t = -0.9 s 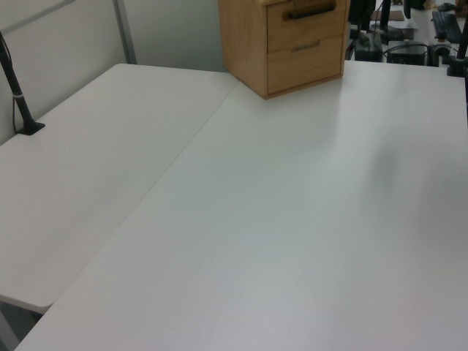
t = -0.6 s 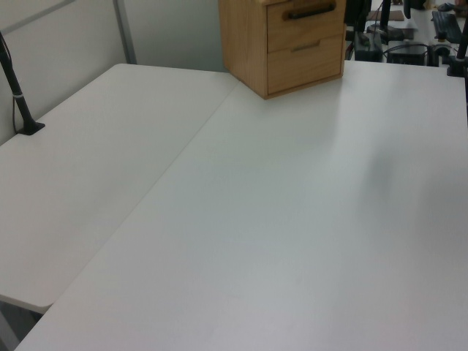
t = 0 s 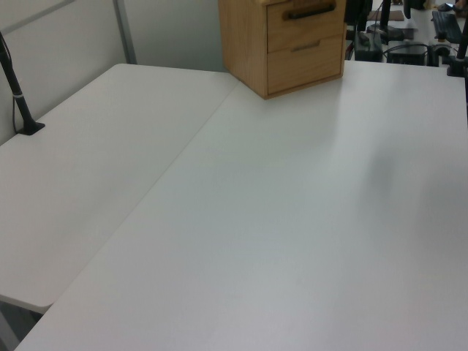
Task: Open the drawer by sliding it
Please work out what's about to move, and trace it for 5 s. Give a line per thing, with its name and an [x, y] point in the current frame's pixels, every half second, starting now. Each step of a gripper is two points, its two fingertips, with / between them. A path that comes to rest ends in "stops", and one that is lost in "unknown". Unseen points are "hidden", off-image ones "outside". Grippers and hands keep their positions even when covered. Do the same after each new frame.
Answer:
wooden drawer with black handle: [298, 20] [298, 20] [298, 20] [298, 20] [298, 20] [298, 20] [298, 20] [298, 20] [298, 20] [305, 23] [318, 29]
gripper: [360, 31]/[350, 40] [365, 27]/[354, 35] [366, 26]/[354, 35] [370, 24]/[358, 34] [345, 23]/[334, 36] [331, 2]/[333, 24] [315, 4]/[317, 28] [305, 5]/[308, 20] [305, 13]/[307, 18] [311, 16]/[312, 20] [335, 22]/[337, 26]

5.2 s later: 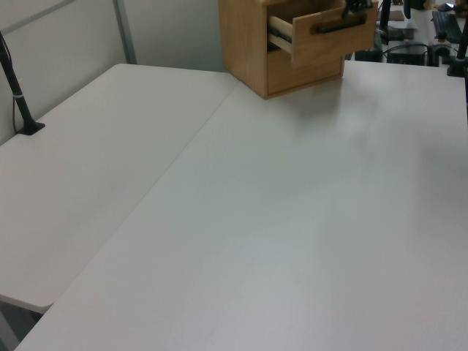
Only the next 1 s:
gripper: [343, 16]/[344, 18] [366, 26]/[368, 28] [357, 43]/[355, 49]

